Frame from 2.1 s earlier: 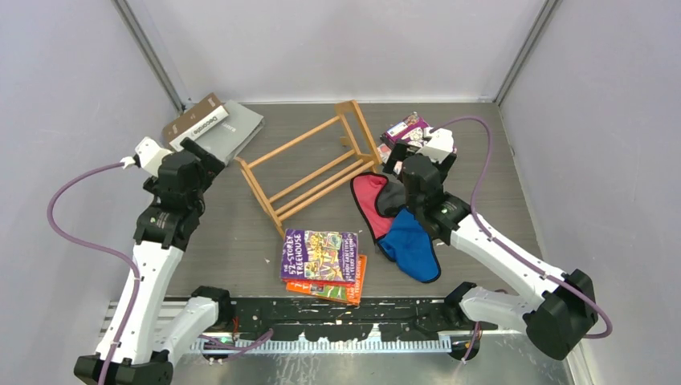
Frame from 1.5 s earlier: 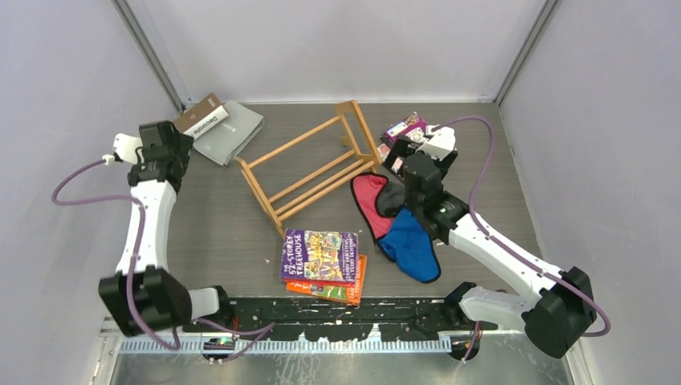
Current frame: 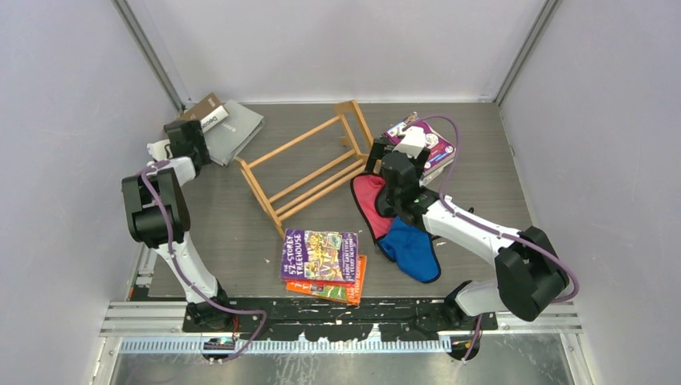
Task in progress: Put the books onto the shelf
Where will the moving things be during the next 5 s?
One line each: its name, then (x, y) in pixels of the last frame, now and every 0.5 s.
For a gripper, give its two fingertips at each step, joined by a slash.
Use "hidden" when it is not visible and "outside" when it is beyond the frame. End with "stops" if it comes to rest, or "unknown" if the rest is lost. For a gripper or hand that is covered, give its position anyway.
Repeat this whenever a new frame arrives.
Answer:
thick white and brown Decorate book: (196, 121) (196, 121) (197, 120) (198, 119) (198, 119) (196, 118) (191, 107) (179, 82) (218, 100) (297, 153) (341, 187)
robot's left gripper: (205, 149)/(196, 123) (203, 143)/(193, 117) (201, 134)/(191, 109) (202, 132)/(192, 108) (202, 127)/(192, 103) (202, 122)/(197, 109) (200, 120)/(197, 111) (191, 101)/(190, 90) (191, 61)/(196, 50) (258, 68)/(271, 62) (282, 98)/(299, 94)
robot's right gripper: (376, 152)/(407, 158) (373, 153)/(404, 158) (372, 152)/(403, 156) (369, 153)/(400, 156) (369, 153)/(399, 156) (369, 153)/(399, 156) (371, 151)/(402, 155) (376, 150)/(407, 155) (390, 147)/(421, 156) (405, 151)/(437, 162) (404, 162)/(436, 172)

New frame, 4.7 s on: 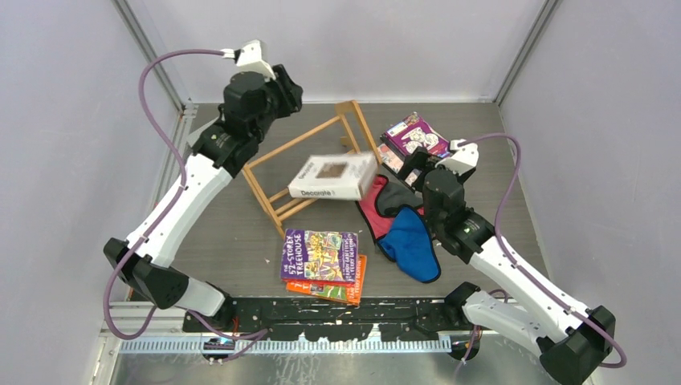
thick white and brown Decorate book: (333, 177) (348, 196) (353, 202) stops
robot's left gripper: (283, 90)/(298, 87) (273, 104)/(294, 101) (272, 136)/(302, 136) (191, 115)/(222, 96) (188, 141)/(212, 122) (196, 169)/(205, 147) (202, 171)/(205, 151) (202, 165)/(203, 148) (203, 162)/(204, 148) (206, 162)/(207, 152) (209, 161)/(209, 155)
robot's right gripper: (408, 156)/(440, 168) (400, 169)/(431, 179) (393, 185)/(423, 194) (383, 180)/(412, 189) (372, 175)/(401, 181) stops

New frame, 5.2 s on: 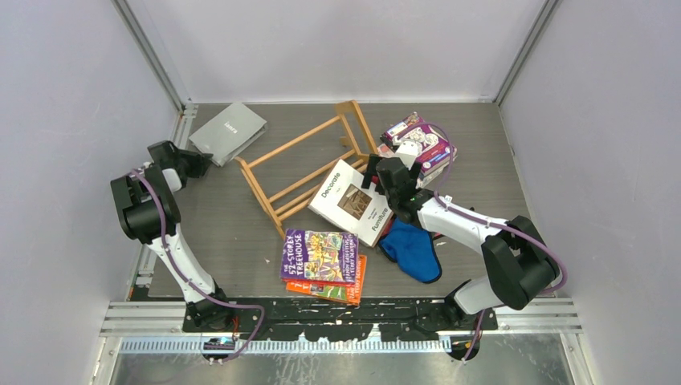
grey book: (228, 134) (228, 133) (227, 132) (224, 129) (213, 133) (208, 156) stops
robot's left gripper: (209, 160)/(210, 155) (210, 158)/(211, 154) (213, 154)/(213, 154) (208, 150)/(208, 149) (192, 124)/(192, 124) (183, 112)/(183, 111) (187, 142)/(189, 129) (179, 171)/(182, 157) (173, 185)/(177, 170) (180, 187)/(183, 176) (182, 181)/(184, 173)
robot's right gripper: (369, 175)/(398, 179) (369, 174)/(398, 179) (369, 174)/(398, 179) (370, 170)/(399, 176) (373, 167)/(403, 172) (369, 172)/(400, 175) (365, 181)/(396, 181) (364, 181)/(396, 180) (359, 185)/(391, 183) stops

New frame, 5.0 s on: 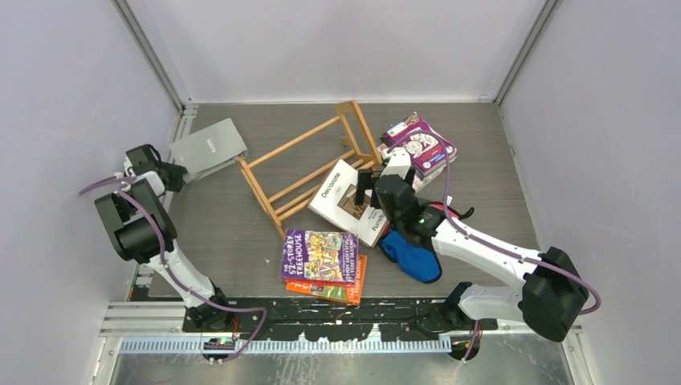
grey book: (209, 151) (212, 147) (212, 147) (212, 147) (218, 142) (224, 136) stops
robot's left gripper: (182, 181)/(184, 173) (184, 174)/(184, 173) (183, 176)/(185, 166) (183, 173)/(185, 164) (186, 161)/(186, 158) (194, 154)/(194, 153) (200, 156)/(200, 155) (198, 158)/(198, 154) (182, 131)/(183, 121) (191, 125)/(193, 115) (191, 118)/(193, 108)
robot's right gripper: (359, 185)/(390, 184) (358, 185)/(390, 183) (358, 186)/(389, 184) (356, 185)/(387, 183) (354, 186)/(385, 183) (354, 186)/(384, 184) (355, 183)/(386, 181) (351, 191)/(382, 188) (345, 174)/(377, 171) (342, 166)/(371, 164) (337, 162)/(367, 160)

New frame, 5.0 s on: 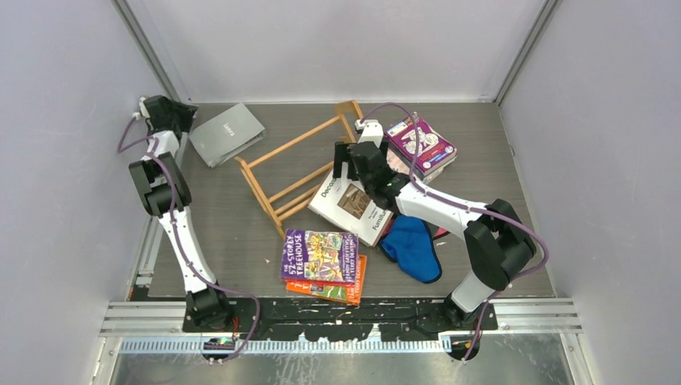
grey book: (227, 134) (227, 134) (237, 140) (247, 147) (247, 147) (248, 148) (248, 148) (249, 148) (257, 145) (257, 145) (237, 141)
robot's left gripper: (192, 118)/(194, 108) (199, 122)/(202, 115) (210, 140)/(212, 135) (219, 161)/(220, 157) (211, 144)/(213, 135) (217, 140)/(219, 131) (227, 140)/(229, 132) (230, 142)/(233, 135) (236, 139)/(236, 139) (232, 141)/(232, 141) (207, 132)/(207, 131)
robot's right gripper: (337, 162)/(367, 160) (340, 162)/(369, 161) (346, 162)/(376, 161) (342, 170)/(373, 169) (344, 173)/(376, 171) stops

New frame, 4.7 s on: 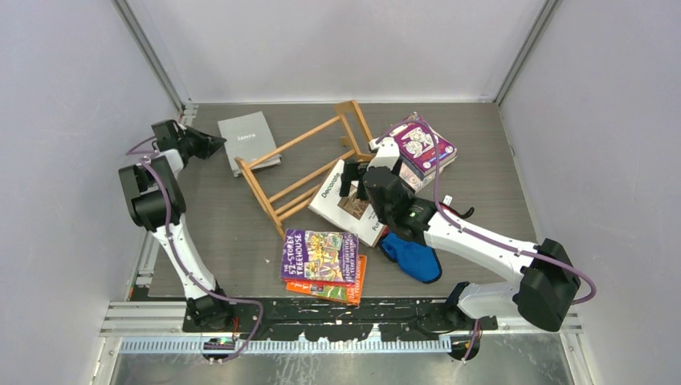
grey book: (249, 143) (230, 139) (215, 140) (211, 154) (210, 161) (210, 161) (210, 161) (208, 159) (203, 155) (192, 159) (188, 167)
robot's left gripper: (224, 140)/(224, 140) (200, 127)/(201, 126) (192, 127)/(192, 127) (180, 115)/(180, 114) (184, 166)/(185, 153) (183, 172)/(184, 160) (189, 180)/(190, 171) (191, 175)/(192, 171) (192, 168)/(192, 168) (176, 154)/(176, 154) (171, 147)/(171, 146)

